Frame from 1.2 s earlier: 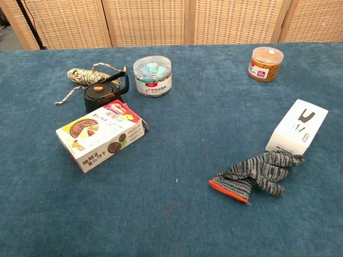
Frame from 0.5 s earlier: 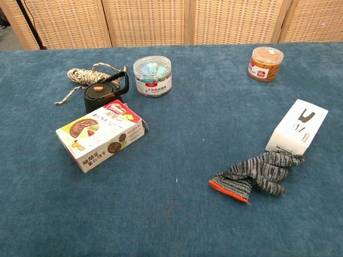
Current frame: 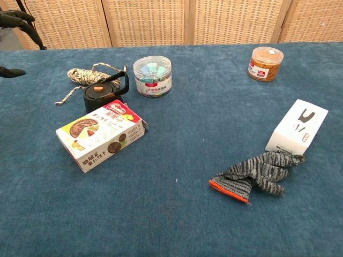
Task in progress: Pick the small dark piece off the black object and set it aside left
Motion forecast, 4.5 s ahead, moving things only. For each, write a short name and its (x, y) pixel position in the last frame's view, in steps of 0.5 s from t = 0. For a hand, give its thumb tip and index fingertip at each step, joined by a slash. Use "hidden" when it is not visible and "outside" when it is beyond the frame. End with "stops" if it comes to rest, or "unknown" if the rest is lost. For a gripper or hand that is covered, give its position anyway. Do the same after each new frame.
round black teapot lid with orange knob: (100, 90) (100, 90) (100, 90) (100, 90) (99, 91) (93, 87) (82, 84) (61, 103) (65, 116) (65, 116)
five-fingered robot hand: (25, 72)/(41, 45) (73, 81)/(82, 69) (86, 88)/(93, 79) (92, 93)/(98, 84) (95, 97)/(100, 86) (88, 91)/(93, 82) (76, 87)/(81, 79) (56, 105)/(60, 96) (55, 118)/(64, 89) (18, 105)/(26, 47)

